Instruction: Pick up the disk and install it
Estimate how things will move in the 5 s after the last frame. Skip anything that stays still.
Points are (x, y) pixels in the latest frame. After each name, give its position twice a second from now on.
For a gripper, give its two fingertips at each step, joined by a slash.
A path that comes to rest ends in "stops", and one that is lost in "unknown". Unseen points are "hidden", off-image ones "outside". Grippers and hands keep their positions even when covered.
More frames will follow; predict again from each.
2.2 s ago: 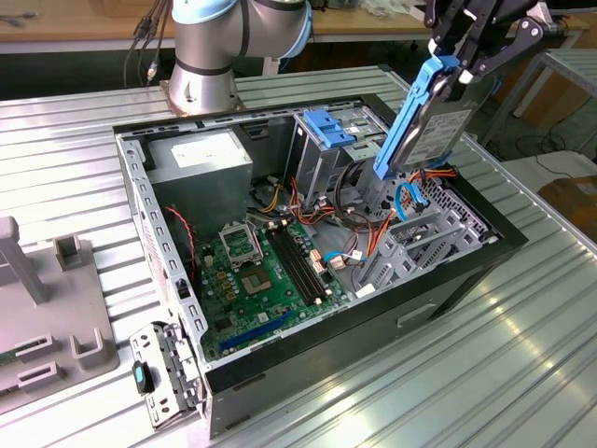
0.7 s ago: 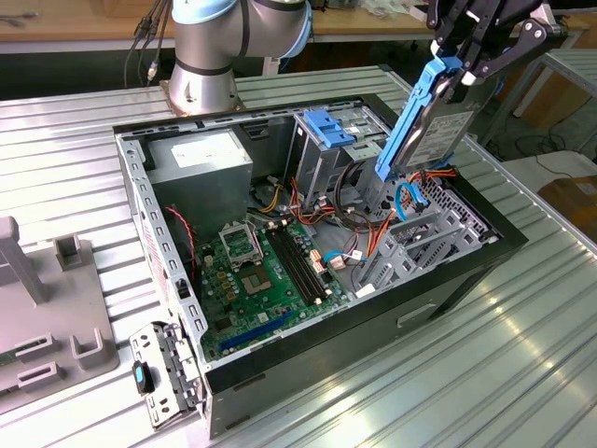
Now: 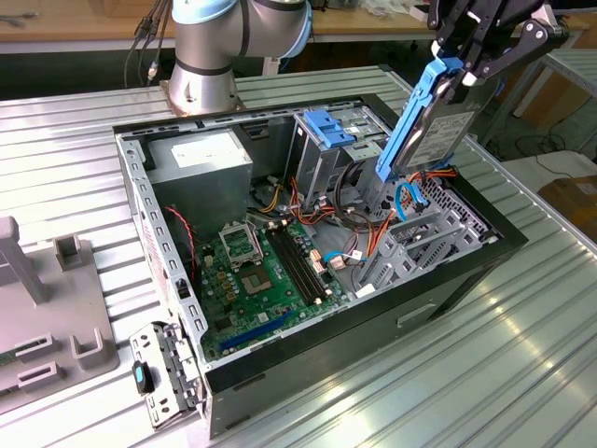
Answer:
hard drive in blue caddy: (438, 119) (438, 119) (439, 120) (439, 120) (442, 122) (444, 124) (445, 124) (446, 124) (455, 133) (470, 148) (473, 159)
gripper: (435, 81)/(451, 97) (435, 81)/(451, 97) (436, 82)/(452, 98) (437, 82)/(453, 98) (438, 83)/(455, 100) (441, 85)/(457, 102) (442, 86)/(459, 103) (443, 86)/(459, 103) (448, 90)/(465, 107) (464, 105)/(482, 123) (471, 121)/(489, 139)

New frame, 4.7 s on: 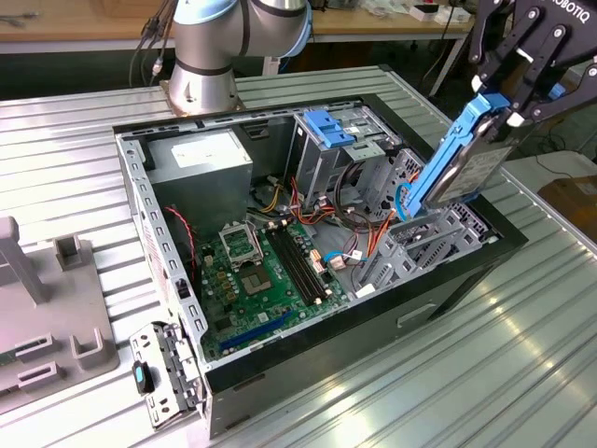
hard drive in blue caddy: (475, 154) (472, 162) (470, 171) (469, 180) (470, 181) (469, 183) (462, 184) (459, 186) (458, 187) (457, 189) (448, 200)
gripper: (473, 114)/(491, 133) (470, 127)/(487, 145) (475, 132)/(493, 151) (469, 142)/(486, 161) (469, 142)/(486, 161) (467, 144)/(485, 163) (458, 147)/(475, 165) (457, 147)/(474, 165) (455, 150)/(472, 168) (455, 152)/(472, 170) (443, 168)/(459, 186)

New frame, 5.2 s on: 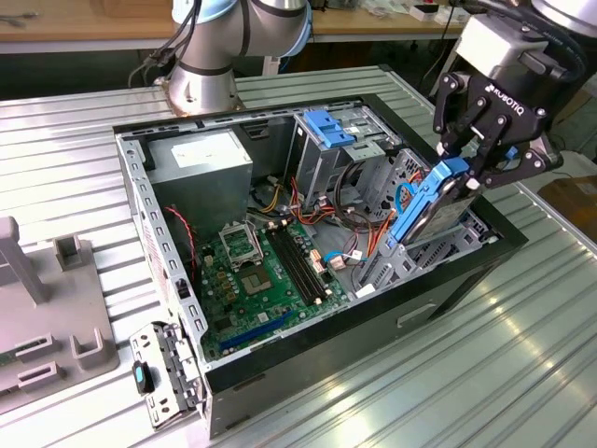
hard drive in blue caddy: (443, 207) (439, 212) (433, 219) (430, 223) (429, 224) (426, 227) (408, 252) (405, 258) stops
gripper: (439, 174)/(455, 191) (435, 179)/(451, 197) (429, 189)/(443, 207) (426, 193)/(441, 210) (423, 197)/(437, 215) (423, 198)/(437, 215) (420, 193)/(441, 219) (427, 191)/(448, 215) (424, 188)/(444, 212) (422, 193)/(442, 217) (421, 193)/(441, 217)

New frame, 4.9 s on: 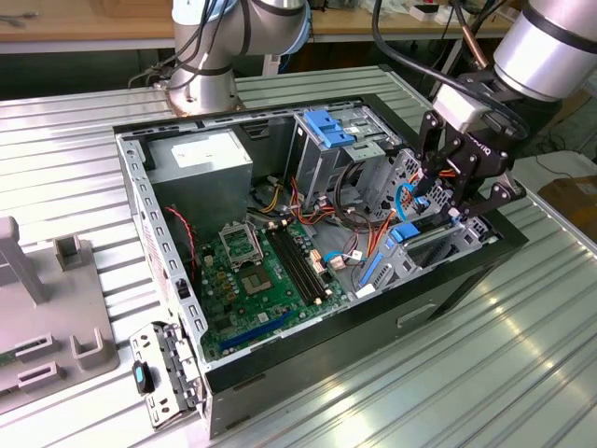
gripper: (422, 194)/(441, 218) (420, 190)/(439, 213) (422, 188)/(441, 212) (422, 188)/(442, 211) (422, 188)/(442, 211) (423, 188)/(442, 211) (423, 190)/(442, 212) (420, 194)/(439, 216) (418, 191)/(436, 214) (417, 187)/(434, 211) (416, 186)/(432, 210)

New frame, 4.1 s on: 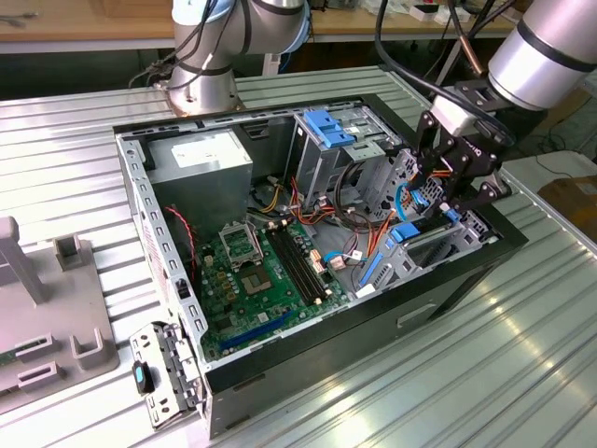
gripper: (417, 189)/(434, 212) (416, 187)/(433, 210) (417, 187)/(433, 211) (416, 188)/(431, 212) (419, 195)/(426, 206) (420, 197)/(425, 204) (421, 199)/(424, 202) (426, 198)/(428, 202) (430, 202)/(433, 206) (432, 203)/(435, 207) (435, 207)/(437, 211)

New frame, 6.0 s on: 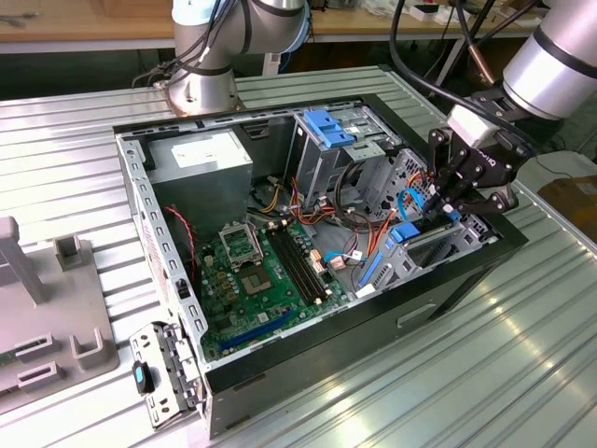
gripper: (431, 209)/(434, 212) (431, 209)/(434, 213) (430, 210)/(433, 214) (429, 213)/(431, 216) (427, 211)/(433, 219) (426, 208)/(435, 220) (429, 203)/(439, 214) (433, 200)/(442, 212) (433, 199)/(443, 210) (428, 193)/(438, 204) (433, 191)/(442, 202)

